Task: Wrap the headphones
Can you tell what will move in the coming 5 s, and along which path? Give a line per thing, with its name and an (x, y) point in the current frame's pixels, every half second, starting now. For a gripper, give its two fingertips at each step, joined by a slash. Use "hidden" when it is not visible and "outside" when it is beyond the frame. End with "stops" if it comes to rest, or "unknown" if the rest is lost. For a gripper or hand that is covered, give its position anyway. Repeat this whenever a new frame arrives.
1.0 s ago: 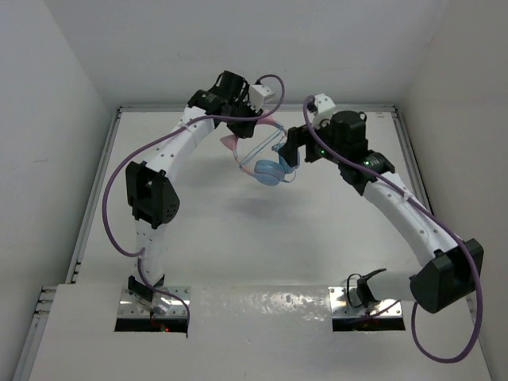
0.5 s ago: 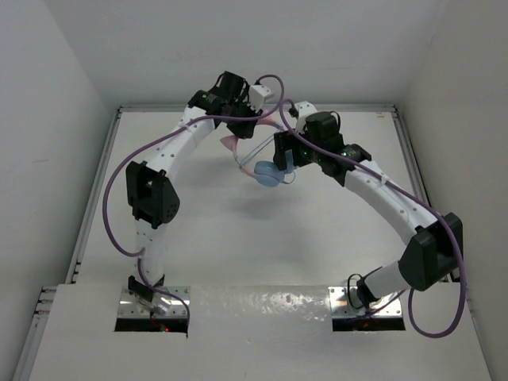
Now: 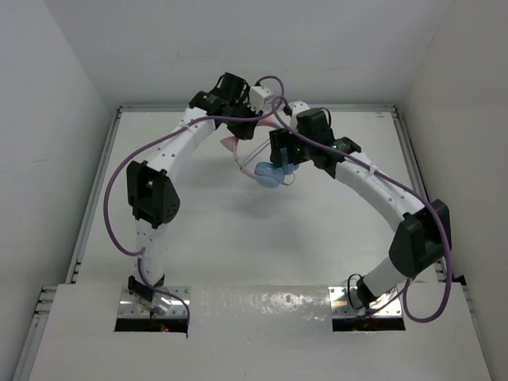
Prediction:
pink and blue cat-ear headphones: (262, 152) (262, 152) (271, 163) (325, 162) (316, 190) (306, 197) stops
robot's left gripper: (250, 135)/(253, 137) (249, 137)/(251, 140) (246, 133)/(263, 146) (245, 131)/(264, 146) (245, 131)/(264, 146) (244, 131)/(263, 146) (244, 131)/(263, 146) (244, 131)/(263, 146) (238, 128)/(260, 141) (213, 136)/(237, 145) (209, 135)/(233, 144)
robot's right gripper: (272, 158)/(297, 151) (280, 156)/(292, 152) (289, 165)/(303, 162) (345, 167)/(359, 168) (332, 194)/(345, 197) (318, 201)/(331, 205) (313, 202)/(336, 208) (311, 178)/(339, 182) (351, 144)/(378, 156) (380, 168)/(400, 190) (381, 173)/(401, 195)

